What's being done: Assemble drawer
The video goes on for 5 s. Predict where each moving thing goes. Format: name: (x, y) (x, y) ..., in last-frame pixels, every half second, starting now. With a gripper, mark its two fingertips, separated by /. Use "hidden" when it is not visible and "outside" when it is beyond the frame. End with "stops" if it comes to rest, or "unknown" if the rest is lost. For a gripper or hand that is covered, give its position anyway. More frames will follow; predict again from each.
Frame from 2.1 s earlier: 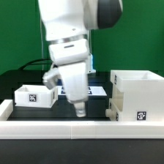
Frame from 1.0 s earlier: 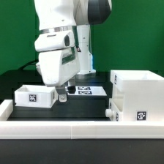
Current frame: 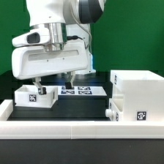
small white drawer with knob: (36, 96) (36, 96) (36, 96) (36, 96) (36, 96) (36, 96) (42, 96) (50, 96) (65, 94) (71, 94) (79, 94)
gripper: (44, 94)/(66, 90) (37, 86)/(61, 84) (37, 87)/(60, 85) (36, 92)/(58, 90) (42, 98)/(64, 97) (48, 99)/(61, 99) (55, 99)/(56, 99) (68, 97)/(70, 97) (84, 93)/(85, 93) (83, 94)/(85, 93) (85, 92)/(86, 91)

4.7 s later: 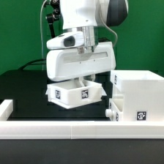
small white drawer with knob: (74, 94) (81, 93) (87, 94) (92, 96) (93, 96) (94, 96) (94, 96) (98, 96) (98, 96) (101, 97) (103, 97)
gripper: (85, 92)/(87, 92) (84, 92)/(85, 92) (85, 93)/(85, 93) (84, 94)/(84, 94) (85, 94)/(85, 94) (85, 92)/(85, 92) (85, 93)/(85, 92) (86, 93)/(86, 92) (86, 93)/(86, 92) (90, 95)/(89, 94) (90, 95)/(89, 94)

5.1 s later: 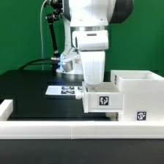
small white drawer with knob: (103, 97) (106, 97) (110, 97) (110, 97) (110, 97) (110, 97) (110, 97) (110, 97) (111, 97) (116, 97) (122, 97)
gripper: (92, 95)/(91, 94) (93, 95)/(93, 94) (97, 95)/(97, 95) (100, 95)/(98, 91) (97, 79)/(95, 73) (81, 77)/(80, 72) (74, 92)/(72, 85) (82, 100)/(79, 92) (83, 102)/(82, 94) (90, 102)/(86, 95) (100, 103)/(97, 95)

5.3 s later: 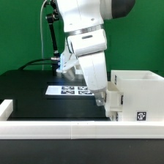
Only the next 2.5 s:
small white drawer with knob: (122, 97) (123, 97) (126, 97) (127, 97) (131, 97) (134, 97)
gripper: (100, 104)/(97, 95) (100, 104)/(97, 95) (102, 103)/(98, 95) (100, 105)/(100, 97) (107, 105)/(101, 98) (112, 104)/(107, 98)

